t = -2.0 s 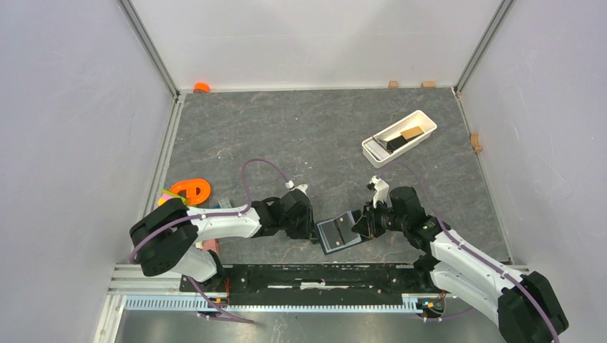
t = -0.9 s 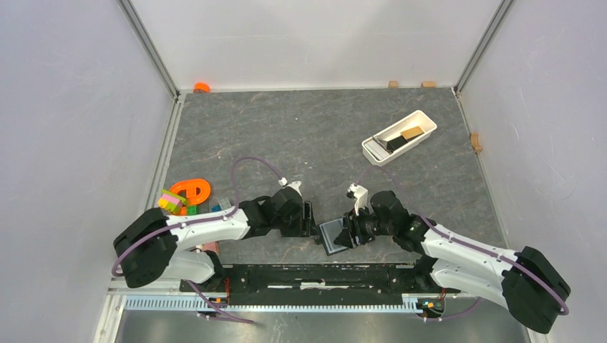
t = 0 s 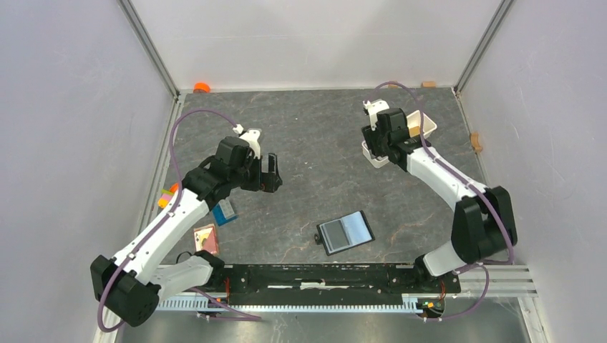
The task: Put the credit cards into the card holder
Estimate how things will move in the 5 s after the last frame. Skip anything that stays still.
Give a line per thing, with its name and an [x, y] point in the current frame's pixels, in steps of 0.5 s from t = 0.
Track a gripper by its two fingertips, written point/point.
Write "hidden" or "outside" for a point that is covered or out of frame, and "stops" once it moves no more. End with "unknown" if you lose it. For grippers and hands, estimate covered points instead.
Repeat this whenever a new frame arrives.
robot's right gripper: [374, 148]/[388, 142] [378, 144]/[385, 140] [373, 144]/[380, 140] [372, 143]/[375, 141] [374, 142]/[381, 138] [373, 145]/[390, 138] [361, 151]/[376, 145] [357, 156]/[374, 149] [356, 162]/[373, 151] stops

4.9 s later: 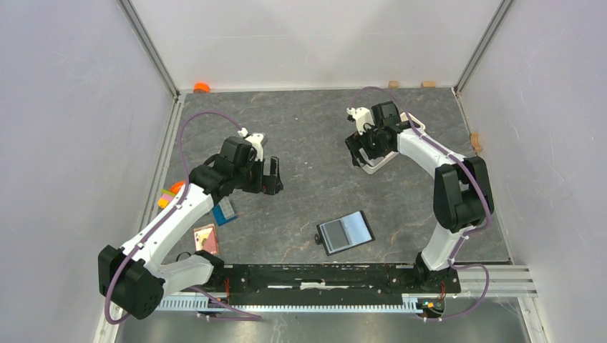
robot's right gripper: [355, 163]/[371, 151] [352, 164]/[367, 153] [351, 156]/[367, 144] [359, 154]/[378, 144] [354, 162]/[371, 150] [353, 163]/[369, 150] [351, 163]/[366, 152] [353, 162]/[366, 152] [358, 157]/[365, 152] [361, 155]/[366, 152] [365, 153]/[366, 152]

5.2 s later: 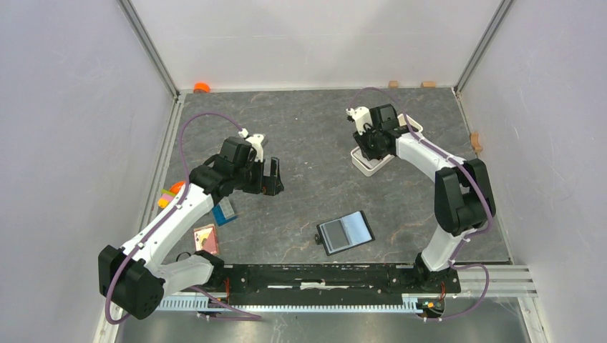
gold credit card: hidden hidden hidden hidden hidden hidden hidden hidden hidden [375, 145] [364, 185]
robot's left gripper: [259, 185]/[282, 188] [259, 185]/[282, 188] [259, 185]/[282, 188] [259, 185]/[282, 188] [259, 185]/[282, 188] [259, 185]/[282, 188] [259, 185]/[282, 188] [259, 185]/[282, 188] [259, 185]/[283, 188] [260, 186]/[283, 189] [280, 201]/[299, 202]
robot's right gripper: [364, 155]/[368, 152] [357, 154]/[374, 143] [355, 164]/[374, 153] [353, 171]/[368, 159] [354, 167]/[367, 156] [352, 172]/[367, 159] [351, 168]/[364, 156] [353, 165]/[361, 158] [360, 159]/[361, 158] [373, 140]/[373, 140] [368, 163]/[368, 163]

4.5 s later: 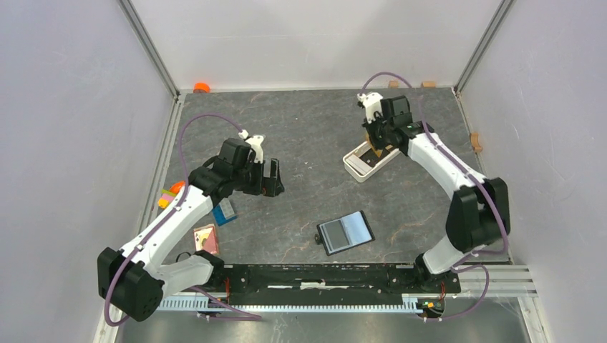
gold credit card: [375, 145] [364, 185] [355, 215] [352, 228] [351, 231] [349, 231] stops
robot's left gripper: [260, 186]/[283, 189] [279, 200]/[298, 201] [303, 233]/[319, 233] [309, 237]/[320, 236] [312, 239]/[318, 238] stops
robot's right gripper: [373, 140]/[373, 140] [368, 161]/[368, 161] [353, 221]/[353, 221] [351, 226]/[351, 226] [350, 228]/[350, 228] [348, 227]/[348, 227] stops

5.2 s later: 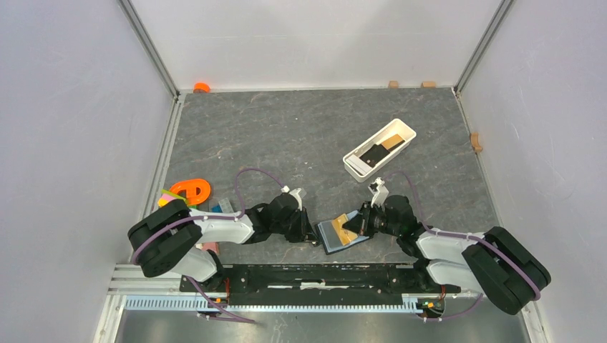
gold credit card: [344, 229] [344, 229] [344, 229] [343, 229] [341, 228] [341, 229] [344, 230] [345, 231] [340, 234] [334, 238] [334, 237]
robot's right gripper: [344, 226]/[344, 226] [344, 225]/[344, 225] [344, 226]/[344, 226] [340, 227]/[340, 227] [340, 228]/[340, 228] [337, 227]/[340, 227] [340, 230]/[351, 226] [339, 231]/[353, 225] [333, 238]/[345, 232] [326, 243]/[338, 238] [325, 239]/[336, 234]

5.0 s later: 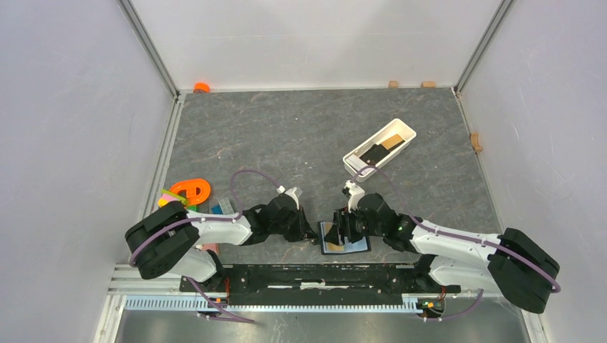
black card holder with blue sleeves: [344, 237] [322, 230] [310, 225] stops
gold credit card: [334, 237] [312, 227] [300, 222] stops
robot's left gripper: [315, 236]/[316, 236] [291, 219]/[292, 219] [280, 210]/[281, 210] [269, 190]/[288, 187] [252, 165]/[278, 167] [249, 167]/[275, 169] stops
robot's right gripper: [325, 238]/[337, 233] [343, 176]/[368, 165] [352, 163]/[372, 150] [349, 168]/[366, 154] [345, 168]/[362, 154] [340, 179]/[356, 165] [340, 180]/[354, 167] [342, 179]/[354, 168] [343, 177]/[354, 167] [348, 172]/[354, 167] [354, 167]/[354, 167]

